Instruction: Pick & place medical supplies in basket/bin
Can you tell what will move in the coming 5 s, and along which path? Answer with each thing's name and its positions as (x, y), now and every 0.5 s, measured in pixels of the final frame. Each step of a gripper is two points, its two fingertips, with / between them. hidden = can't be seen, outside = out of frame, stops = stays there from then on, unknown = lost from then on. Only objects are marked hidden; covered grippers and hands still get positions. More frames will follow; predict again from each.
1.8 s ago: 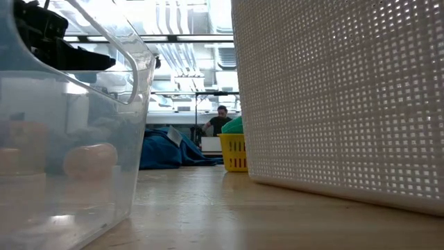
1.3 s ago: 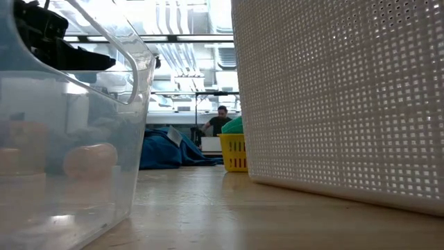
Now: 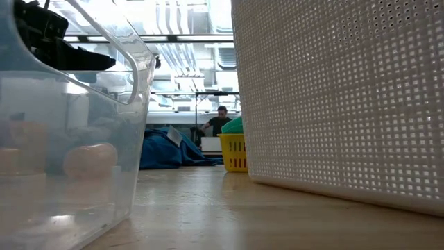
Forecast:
robot's left gripper: (115, 63)/(109, 61) (115, 63)/(109, 60) (115, 63)/(109, 60) (115, 63)/(109, 60) (115, 60)/(110, 54) (112, 55)/(109, 44) (134, 53)/(136, 44) (126, 61)/(133, 54) (52, 42)/(66, 33) outside outside
robot's right gripper: (294, 40)/(298, 57) (289, 50)/(294, 65) stops

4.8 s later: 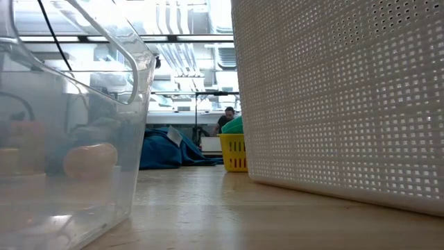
tan bandage roll: (7, 162) (7, 162) (7, 162) (7, 162) (7, 162) (7, 162) (7, 161) (10, 147) hidden hidden hidden

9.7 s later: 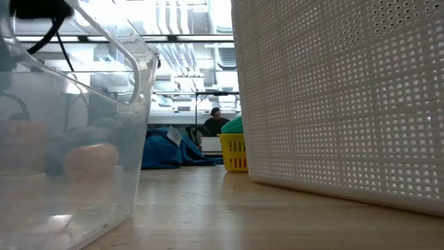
robot's left gripper: outside outside (17, 27)/(81, 10) (81, 93)/(118, 77) (81, 108)/(111, 95) (93, 133)/(124, 125) (77, 139)/(114, 137) (85, 138)/(127, 134) (77, 144)/(123, 144) (78, 148)/(124, 150) (77, 161)/(123, 164)

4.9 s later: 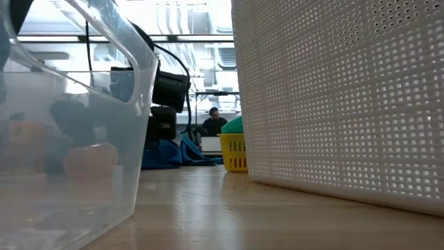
amber bottle: (90, 161) (90, 161) (90, 161) (91, 161) (95, 152) (105, 114) (104, 88) (100, 69) (97, 50) (94, 35) hidden
robot's left gripper: (77, 161)/(124, 163) (71, 157)/(118, 160) (74, 159)/(116, 161) (80, 159)/(112, 160) (87, 149)/(118, 149) (100, 113)/(128, 109) (97, 90)/(123, 83) (108, 71)/(128, 60) (104, 39)/(120, 24) (101, 21)/(115, 1) outside

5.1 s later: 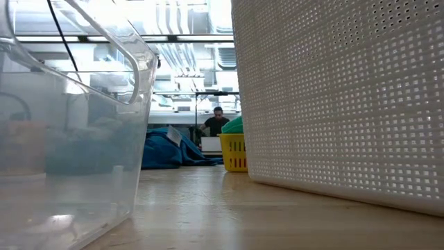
clear plastic bin: (70, 129) (70, 129) (70, 129) (70, 129) (70, 129) (70, 129) (70, 129) (70, 129) (69, 129) (60, 100) (54, 108)

